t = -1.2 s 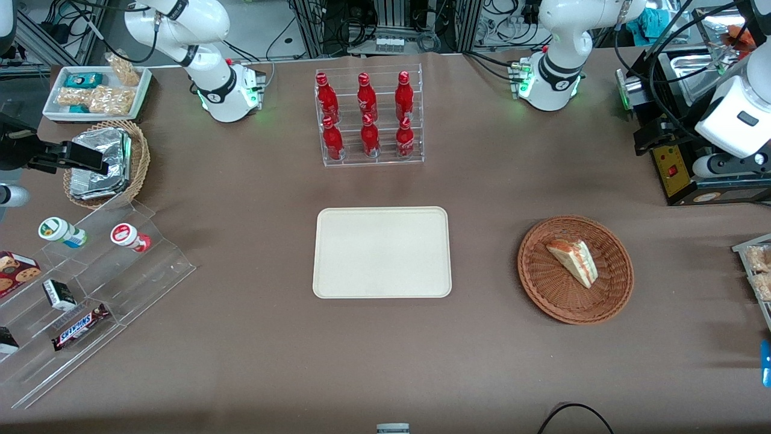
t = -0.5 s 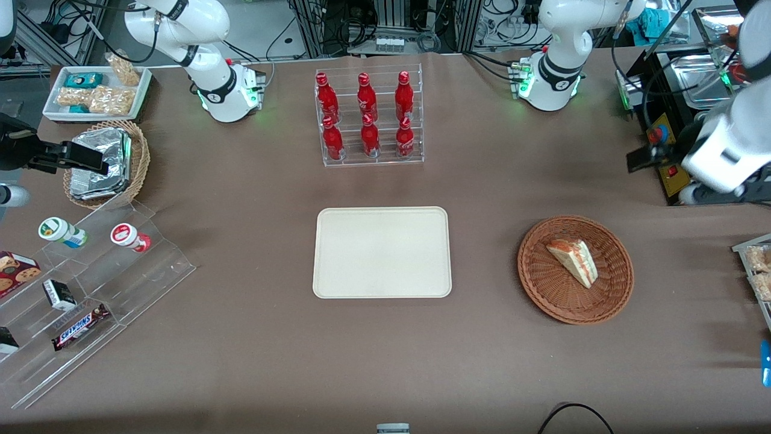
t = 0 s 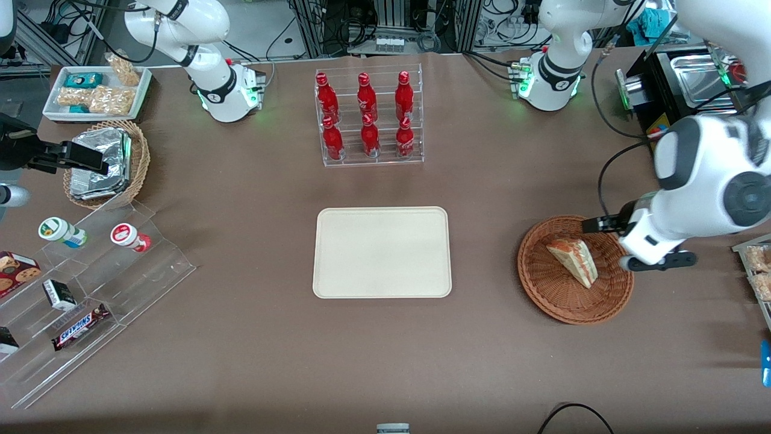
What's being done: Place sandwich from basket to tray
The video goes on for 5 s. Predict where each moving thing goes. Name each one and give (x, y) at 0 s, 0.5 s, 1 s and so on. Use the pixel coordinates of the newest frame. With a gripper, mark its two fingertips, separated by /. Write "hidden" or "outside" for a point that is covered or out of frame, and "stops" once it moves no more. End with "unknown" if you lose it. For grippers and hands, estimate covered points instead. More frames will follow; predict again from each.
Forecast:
wrapped triangular sandwich: (576, 260) (576, 260) (576, 260) (573, 259) (555, 256) (475, 252) (402, 251) (380, 253) (375, 248) stops
gripper: (586, 228)/(624, 224) (566, 248)/(595, 233) (561, 259)/(584, 240) (559, 258)/(575, 245) (559, 245)/(566, 240) (484, 220)/(490, 218) (392, 228)/(399, 227) (371, 232)/(380, 231) (366, 231)/(386, 230) (384, 218)/(419, 212) (474, 193)/(516, 186)

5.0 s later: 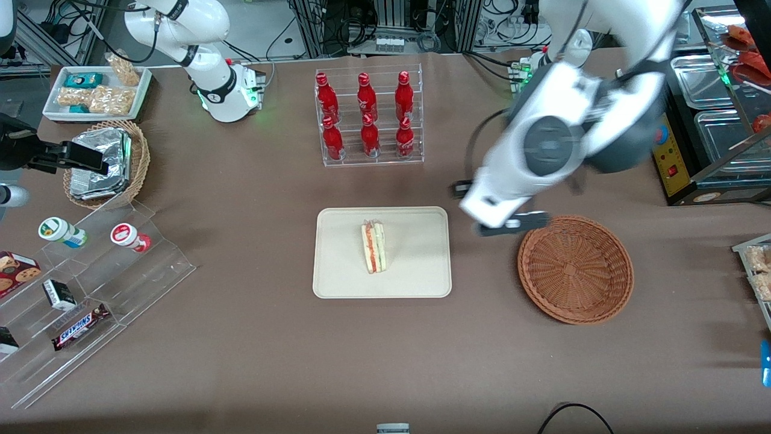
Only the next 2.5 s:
gripper: (463, 195)/(504, 188) (630, 159)/(677, 152) (644, 143)/(696, 137) (619, 133)/(673, 129) (632, 123)/(688, 118) (632, 121)/(686, 114)

